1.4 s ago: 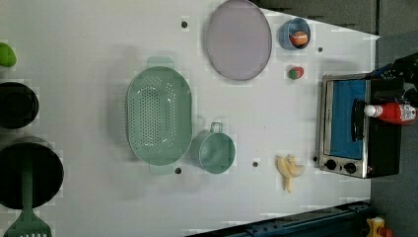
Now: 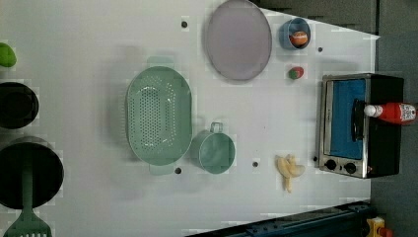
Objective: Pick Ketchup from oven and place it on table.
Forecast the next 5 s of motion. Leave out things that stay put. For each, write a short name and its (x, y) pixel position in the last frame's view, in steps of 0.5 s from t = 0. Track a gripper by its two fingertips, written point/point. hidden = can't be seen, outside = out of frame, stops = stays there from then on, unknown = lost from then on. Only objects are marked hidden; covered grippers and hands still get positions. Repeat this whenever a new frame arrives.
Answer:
red ketchup bottle: (394, 113) (394, 113) (394, 113) (393, 112) (393, 113) (400, 118) hidden (389, 93) (316, 119) (284, 133) (276, 129)
black robot gripper: outside (412, 99)/(410, 127) (406, 99)/(405, 127) (401, 99)/(399, 126) (397, 102)/(396, 126) (404, 107)/(403, 130) outside (377, 71)/(404, 94) (305, 102)/(331, 118) (275, 120)/(296, 134) (274, 113)/(291, 132)

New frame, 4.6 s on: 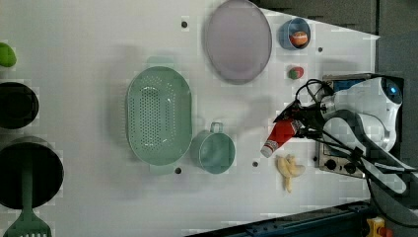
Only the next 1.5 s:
red ketchup bottle: (281, 135) (275, 129) stops
black robot gripper: (273, 122)/(293, 136) (274, 112)/(291, 132) (287, 109)/(304, 131) outside

